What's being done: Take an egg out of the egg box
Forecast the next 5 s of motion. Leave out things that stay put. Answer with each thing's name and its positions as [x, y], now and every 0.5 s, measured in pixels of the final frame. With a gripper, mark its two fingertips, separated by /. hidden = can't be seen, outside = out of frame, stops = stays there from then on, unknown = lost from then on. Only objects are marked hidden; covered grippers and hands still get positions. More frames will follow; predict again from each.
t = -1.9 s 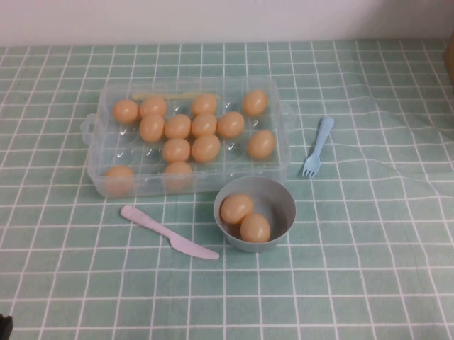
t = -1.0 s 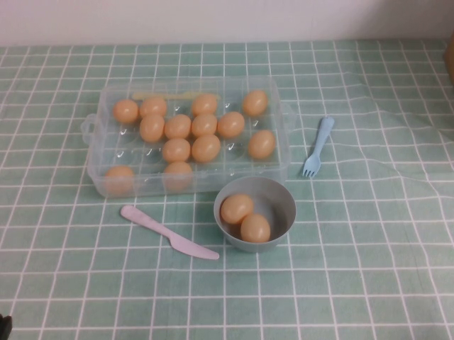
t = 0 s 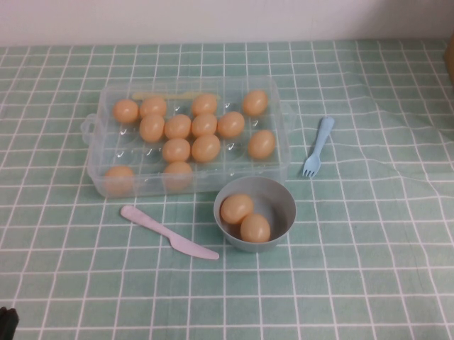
robot's left gripper: [8, 320]/[8, 320] [1, 292]/[1, 292] [11, 275]/[11, 275] [52, 223]/[52, 223] [82, 167]/[82, 167] [132, 157]/[132, 157] [131, 153]/[131, 153] [127, 155]/[129, 156] [117, 149]/[138, 166] [120, 148]/[143, 162] [121, 147]/[143, 161]

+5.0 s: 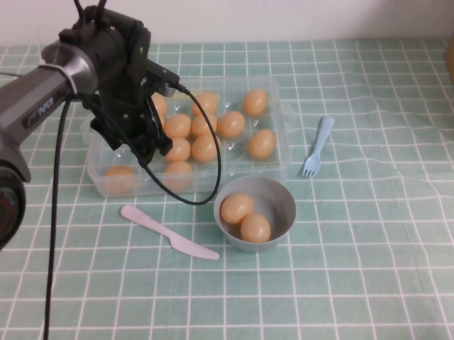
brown egg: [119, 180] [119, 180] [119, 180] [119, 180] [117, 187] [112, 189] [114, 171] [136, 139] [190, 136] [256, 185] [262, 202]
robot's left gripper: [121, 147]/[143, 161] [115, 138]/[139, 152] [113, 151]/[137, 165] [112, 157]/[135, 171] [113, 169]/[136, 182] [107, 175]/[128, 187] [111, 170]/[128, 179] [129, 129]/[147, 138] [214, 111]/[233, 125] [260, 173]/[275, 188] [266, 191]/[281, 206]

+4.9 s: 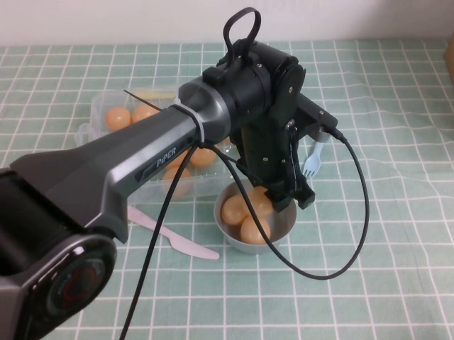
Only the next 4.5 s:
brown egg: [260, 201] [271, 205] [272, 210] stops
robot's left gripper: [265, 191]/[280, 205] [266, 189]/[288, 209] [275, 155]/[295, 173] [252, 112]/[252, 112] [150, 183]/[150, 183] [143, 180]/[143, 180] [11, 216]/[11, 216] outside [3, 326]/[4, 326] [3, 326]/[4, 326]

